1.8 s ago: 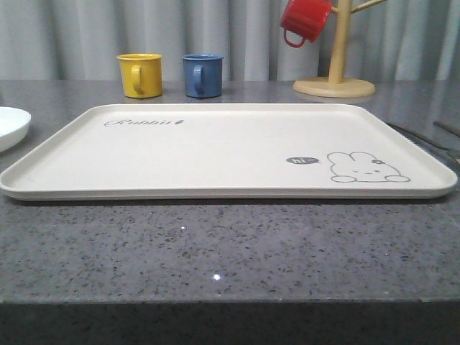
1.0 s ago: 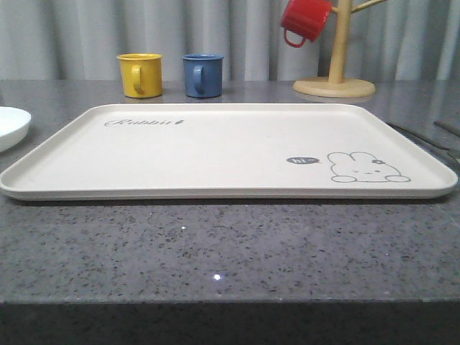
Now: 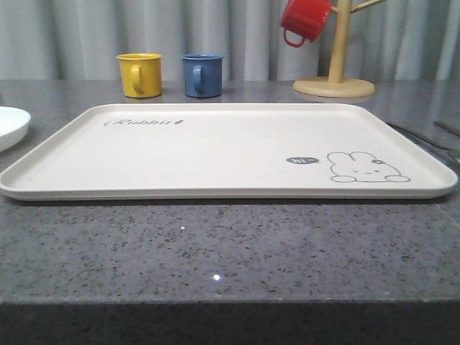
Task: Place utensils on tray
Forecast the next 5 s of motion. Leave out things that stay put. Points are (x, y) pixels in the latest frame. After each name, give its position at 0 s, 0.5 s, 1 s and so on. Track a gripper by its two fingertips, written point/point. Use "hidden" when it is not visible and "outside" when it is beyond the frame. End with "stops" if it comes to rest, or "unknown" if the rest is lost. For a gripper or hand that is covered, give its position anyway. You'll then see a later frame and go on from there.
white plate: (11, 128) (11, 128) (11, 128) (11, 128) (11, 128) (11, 128) (12, 128) (11, 119) (31, 70) (111, 87) (143, 129)
robot's left gripper: outside outside outside outside outside outside outside outside (27, 54)/(28, 54) (159, 28)/(160, 29) (183, 140)/(184, 142)

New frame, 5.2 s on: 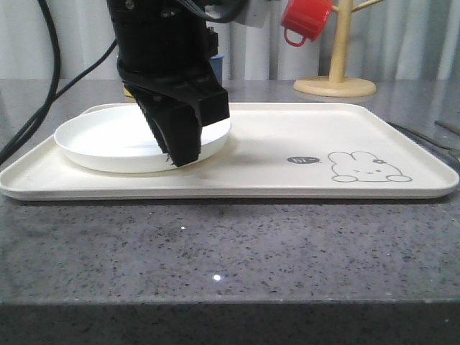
robot's left gripper: (179, 139)/(186, 146) (154, 82)/(176, 98) outside outside outside outside outside stops
robot's right gripper: outside outside outside outside outside outside outside outside outside (438, 107)/outside (428, 140)/(453, 140)

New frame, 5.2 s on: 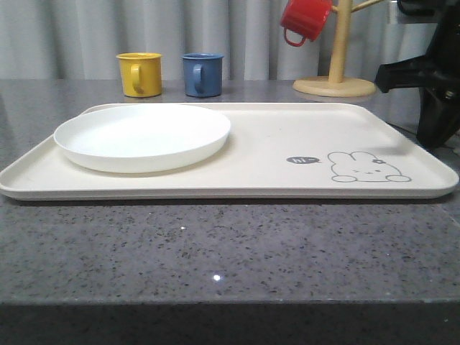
metal fork: (430, 142) (423, 85) (322, 100) (270, 147) (269, 151) stops
pair of metal chopsticks: hidden (448, 129) (448, 129) (448, 129) (448, 129) (448, 129) (448, 129) (448, 129) (448, 129) hidden (426, 71)
robot's right gripper: (436, 139)/(443, 139) (444, 92)/(451, 91) (293, 82)/(299, 83) (266, 128)/(272, 129) (259, 126)/(275, 130) (294, 65)/(318, 69) outside outside outside outside (434, 64)/(448, 65)

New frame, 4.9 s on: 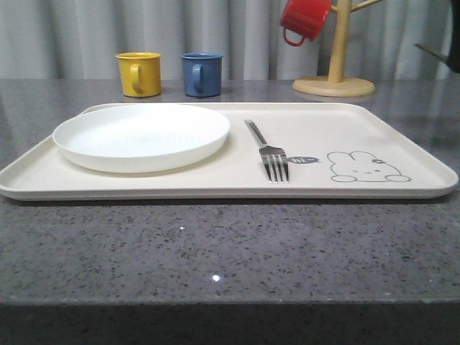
pair of metal chopsticks: (441, 58) (384, 108) (334, 152) stops
metal spoon: hidden hidden hidden hidden hidden hidden hidden hidden (408, 130) (398, 154) (397, 155)
robot's right gripper: outside (334, 113)/(346, 114) (325, 135)/(339, 137) (390, 76)/(420, 76) outside outside outside outside (391, 121)/(398, 121) (379, 136)/(391, 137) (406, 39)/(431, 41)

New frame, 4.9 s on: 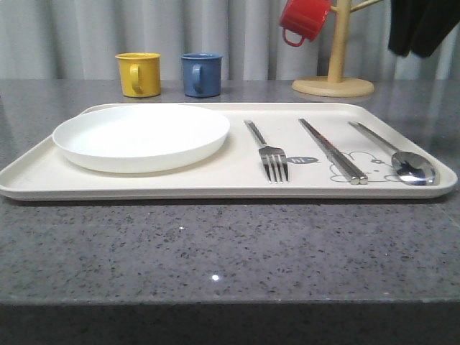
robot's right gripper: (393, 61)/(420, 63) outside outside outside outside outside outside outside outside outside outside

